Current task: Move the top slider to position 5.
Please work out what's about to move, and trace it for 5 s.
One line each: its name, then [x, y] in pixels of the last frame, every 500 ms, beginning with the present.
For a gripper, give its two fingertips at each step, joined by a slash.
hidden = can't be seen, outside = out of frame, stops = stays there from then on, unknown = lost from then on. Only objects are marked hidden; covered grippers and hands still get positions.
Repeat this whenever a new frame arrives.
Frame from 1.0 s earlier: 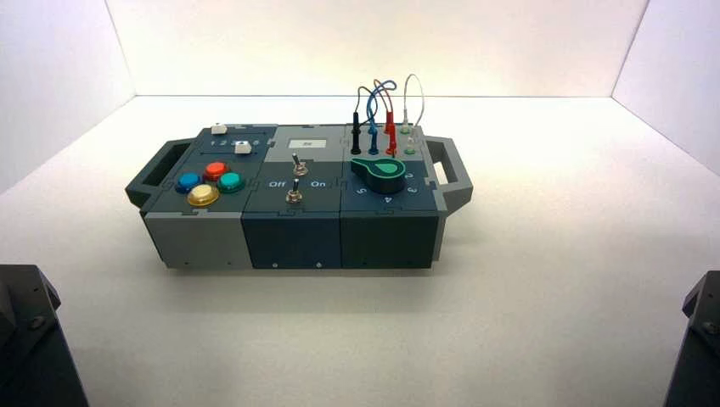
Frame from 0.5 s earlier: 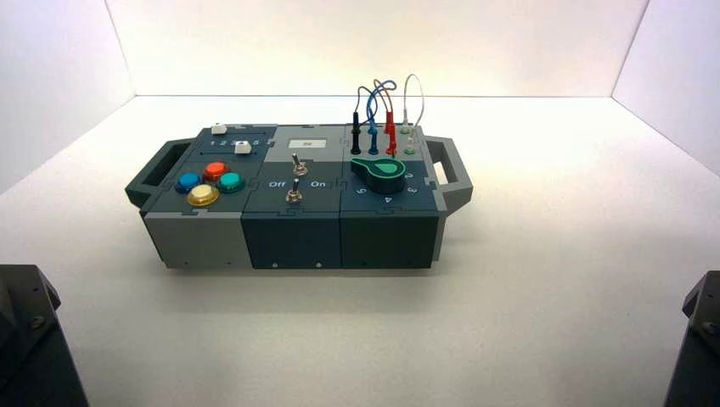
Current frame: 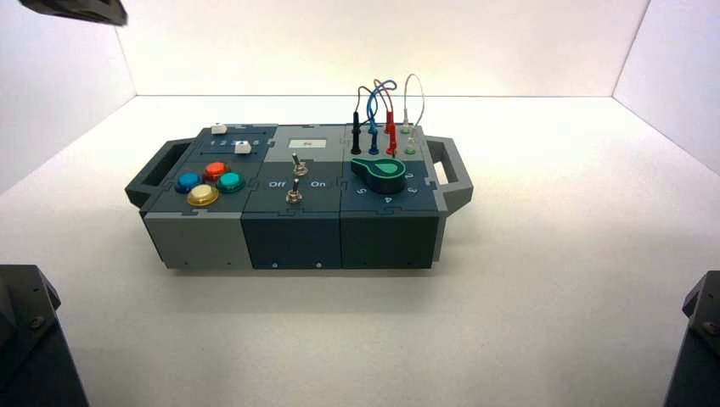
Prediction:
white slider knob: [218, 128] [218, 128] [218, 128] [218, 128] [222, 128] [224, 128] [230, 128] [238, 128] [246, 128] [259, 128] [261, 128]
robot's left gripper: [101, 19]/[101, 19] [156, 56]/[156, 56] [182, 87]/[182, 87] [200, 113]/[200, 113] [214, 118]/[214, 118] [216, 120]/[216, 120] [222, 122]/[222, 122] [231, 123]/[231, 123] [238, 123]/[238, 123] [251, 123]/[251, 123] [254, 123]/[255, 123]

